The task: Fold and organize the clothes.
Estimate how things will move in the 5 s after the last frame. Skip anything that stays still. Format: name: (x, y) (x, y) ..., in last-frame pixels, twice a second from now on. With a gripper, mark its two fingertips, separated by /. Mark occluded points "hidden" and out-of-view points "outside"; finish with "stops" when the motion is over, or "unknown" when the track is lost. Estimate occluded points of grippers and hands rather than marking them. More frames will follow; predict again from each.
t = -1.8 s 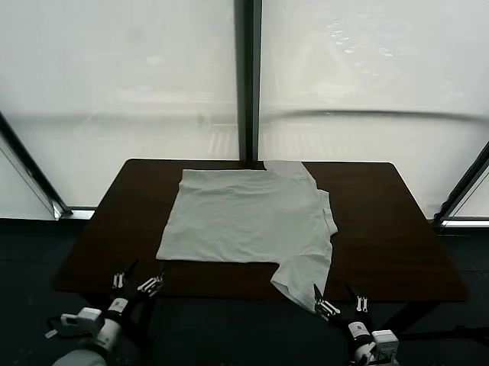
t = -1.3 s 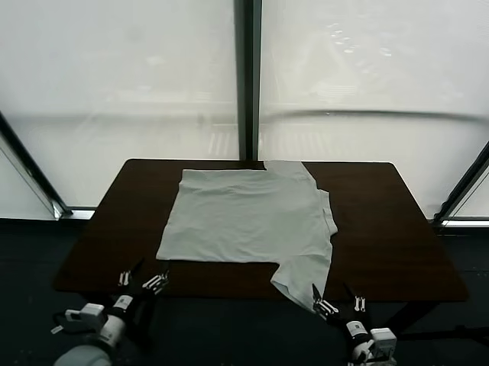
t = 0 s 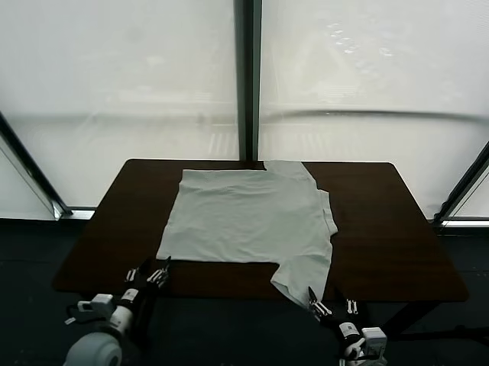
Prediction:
light grey T-shirt: (254, 223) (254, 223) (252, 228) (250, 235) (250, 223) (251, 218) stops
left gripper: (150, 255)/(170, 256) (158, 260)/(160, 260) (150, 256)/(152, 256) (144, 264)/(147, 264) (146, 250)/(148, 250) (151, 238)/(153, 238) (158, 229)/(160, 229) (164, 219)/(167, 219) (166, 216)/(168, 216) (149, 222)/(174, 221) (155, 242)/(179, 242)
right gripper: (309, 286)/(335, 287) (322, 287)/(325, 287) (332, 287)/(335, 287) (333, 284)/(335, 284) (332, 251)/(334, 251) (330, 233)/(332, 233) (328, 226)/(330, 226) (325, 220)/(328, 220) (324, 220)/(328, 220) (320, 223)/(347, 220) (314, 251)/(342, 249)

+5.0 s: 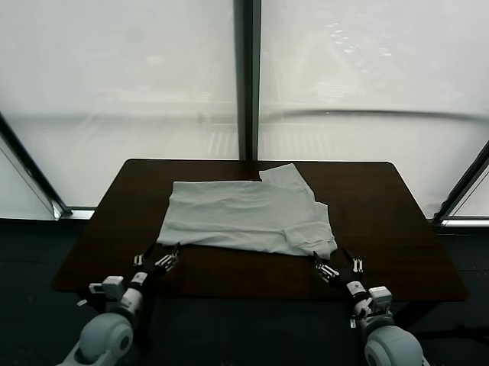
light grey T-shirt: (251, 215) (251, 215) (253, 216) (256, 222) (260, 231) (263, 235) stops
left gripper: (155, 242)/(179, 242) (154, 239)/(178, 239) (164, 241)/(167, 241) (156, 249)/(158, 249) (153, 263)/(155, 263) (153, 264)/(161, 268) (153, 243)/(172, 247) (156, 212)/(179, 212) (162, 190)/(184, 189) (166, 193)/(185, 191) (171, 198)/(187, 197)
right gripper: (314, 251)/(342, 249) (313, 254)/(336, 251) (322, 255)/(325, 255) (332, 256)/(334, 256) (338, 269)/(340, 269) (340, 273)/(351, 271) (338, 249)/(361, 245) (328, 212)/(354, 209) (311, 189)/(335, 187) (303, 185)/(326, 184) (304, 186)/(321, 186)

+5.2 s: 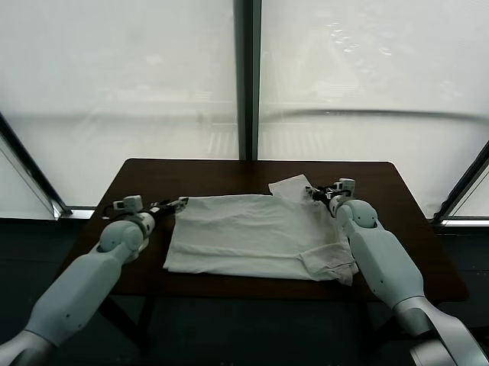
light grey T-shirt: (264, 236) (264, 236) (264, 235) (263, 237) (262, 241) (261, 246) stops
left gripper: (173, 199)/(189, 197) (183, 197)/(186, 197) (178, 195)/(180, 194) (175, 203)/(177, 203) (172, 215)/(174, 214) (170, 232)/(173, 232) (169, 245)/(171, 245) (164, 250)/(170, 251) (148, 245)/(173, 244) (154, 223)/(176, 226) (161, 221)/(183, 224)
right gripper: (306, 187)/(319, 187) (309, 188)/(313, 188) (311, 185)/(313, 185) (322, 189)/(324, 189) (331, 200)/(333, 200) (336, 222)/(339, 222) (340, 235)/(342, 234) (338, 236)/(345, 235) (332, 222)/(359, 217) (325, 218)/(349, 211) (316, 219)/(337, 215)

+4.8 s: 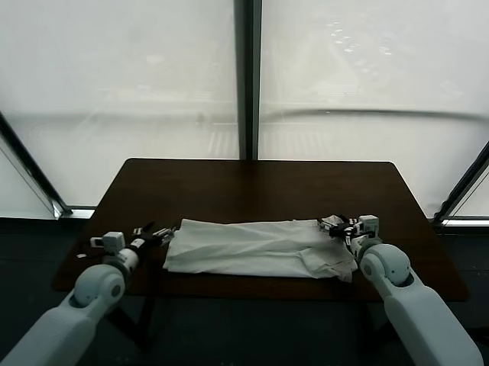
left gripper: (155, 221)/(177, 226) (170, 220)/(191, 220) (184, 220)/(188, 221) (183, 216)/(186, 216) (185, 216)/(188, 215) (188, 216)/(191, 215) (183, 219)/(189, 217) (174, 224)/(184, 221) (165, 228)/(179, 224) (163, 233)/(178, 228) (168, 238)/(183, 232)
right gripper: (317, 220)/(340, 215) (314, 219)/(333, 216) (320, 218)/(326, 217) (325, 217)/(328, 217) (324, 216)/(327, 216) (323, 215)/(327, 215) (325, 211)/(334, 208) (329, 204)/(346, 198) (332, 197)/(358, 187) (341, 200)/(373, 189) (351, 206)/(386, 196)

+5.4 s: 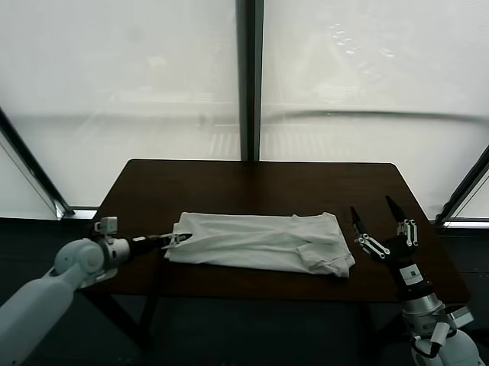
light grey T-shirt: (261, 242) (260, 243) (242, 242) (191, 238) (187, 238) (197, 238) (208, 239) (219, 239) stops
left gripper: (178, 240)/(193, 235) (188, 238)/(191, 236) (167, 236)/(170, 236) (116, 222)/(118, 221) (124, 219)/(126, 219) (157, 222)/(159, 221) (193, 225)/(196, 224) (230, 228)/(232, 227) (241, 228)/(245, 229) (254, 232)/(270, 233) (257, 225)/(280, 228)
right gripper: (351, 206)/(386, 195) (351, 204)/(386, 194) (351, 203)/(386, 193) (345, 204)/(379, 196) (345, 206)/(379, 199) (346, 212)/(380, 206) (349, 219)/(383, 213) (351, 226)/(386, 220) (351, 226)/(386, 221) (347, 226)/(382, 221) (343, 226)/(377, 222)

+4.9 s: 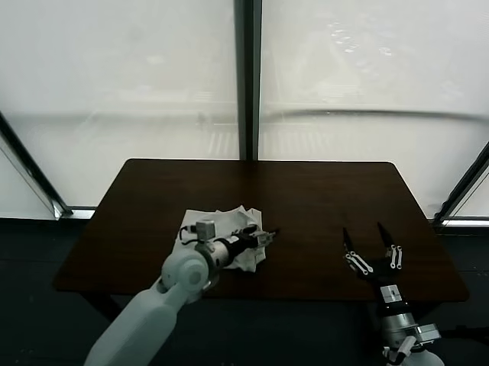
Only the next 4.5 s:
left gripper: (258, 226)/(280, 229) (255, 221)/(278, 226) (226, 223)/(248, 229) (229, 222)/(251, 227) (242, 220)/(264, 224) (244, 216)/(266, 219) (243, 210)/(264, 214) (212, 211)/(232, 213) (170, 228)/(186, 226) (173, 233)/(189, 230)
right gripper: (344, 226)/(378, 222) (339, 226)/(372, 223) (332, 228)/(365, 223) (333, 229)/(365, 224) (336, 230)/(368, 225) (338, 230)/(372, 225) (341, 230)/(375, 225) (346, 232)/(380, 227) (348, 238)/(382, 233) (348, 238)/(383, 233)

